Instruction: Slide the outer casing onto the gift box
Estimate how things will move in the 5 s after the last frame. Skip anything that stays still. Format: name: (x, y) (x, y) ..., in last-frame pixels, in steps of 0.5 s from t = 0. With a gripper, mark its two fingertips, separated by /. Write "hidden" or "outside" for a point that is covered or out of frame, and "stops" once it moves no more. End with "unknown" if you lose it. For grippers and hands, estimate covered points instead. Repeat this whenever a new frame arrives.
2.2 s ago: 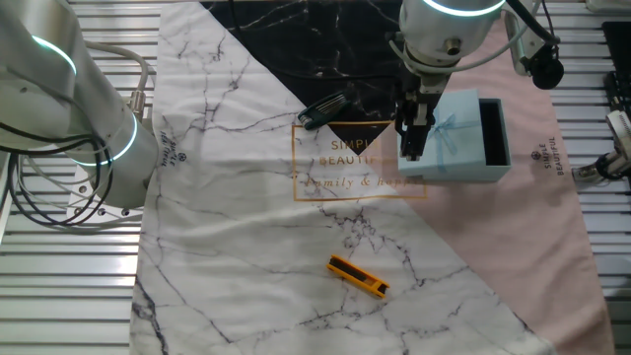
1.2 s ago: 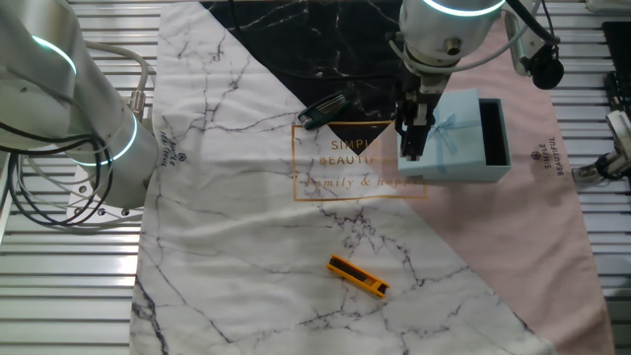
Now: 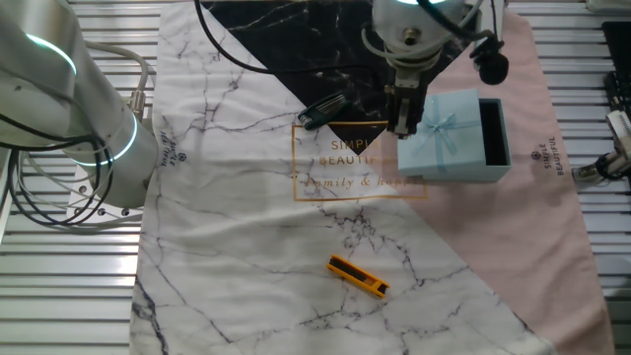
gripper: (404, 124)/(401, 136) (403, 130)/(403, 130) (407, 123)/(407, 123) (412, 116)/(412, 116) (410, 117)/(410, 117) (407, 122)/(407, 122) (404, 127)/(404, 127) (398, 131)/(398, 131) (396, 134)/(396, 134) stops

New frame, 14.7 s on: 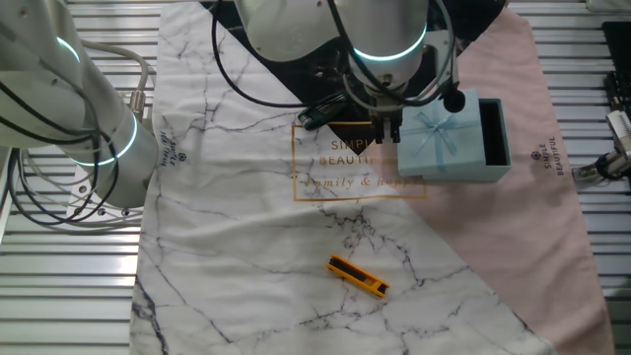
light blue gift box lid with bow: (441, 132) (441, 132) (441, 132) (442, 132) (442, 132) (443, 132) (444, 132) (447, 132) (456, 132) (465, 131) (470, 132)
gripper: (387, 135)/(387, 135) (391, 140)/(391, 140) (390, 142)/(390, 142) (392, 144)/(392, 144) (393, 145)/(393, 145) (393, 144)/(393, 144) (395, 144)/(395, 144) (398, 144)/(398, 144) (403, 143)/(403, 143) (413, 141)/(413, 141) (421, 140)/(421, 140)

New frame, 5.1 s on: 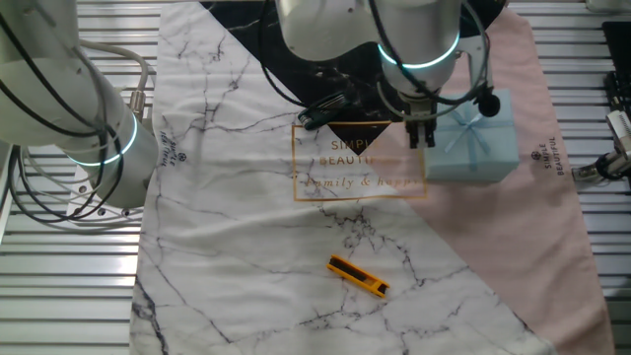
gripper: (422, 140)/(422, 140) (424, 138)/(424, 138) (423, 136)/(423, 136) (428, 133)/(428, 133) (427, 131)/(427, 131) (420, 126)/(420, 126) (414, 115)/(414, 115) (415, 103)/(415, 103) (447, 88)/(447, 88) (464, 95)/(464, 95) (483, 99)/(483, 99)

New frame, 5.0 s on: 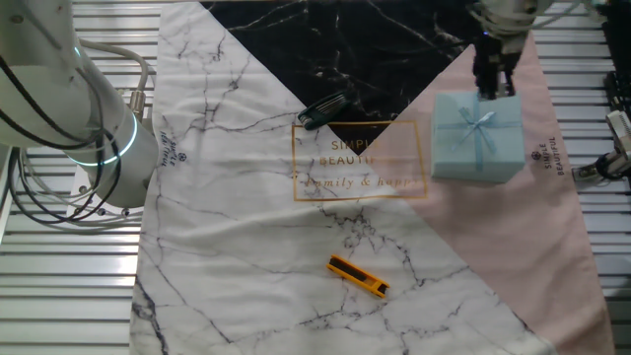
gripper: (483, 100)/(483, 100) (496, 104)/(496, 104) (501, 107)/(501, 107) (502, 115)/(502, 115) (512, 121)/(512, 121) (514, 123)/(514, 123) (515, 123)/(515, 123) (514, 121)/(514, 125) (513, 116)/(515, 131) (512, 109)/(515, 137) (513, 110)/(515, 138)

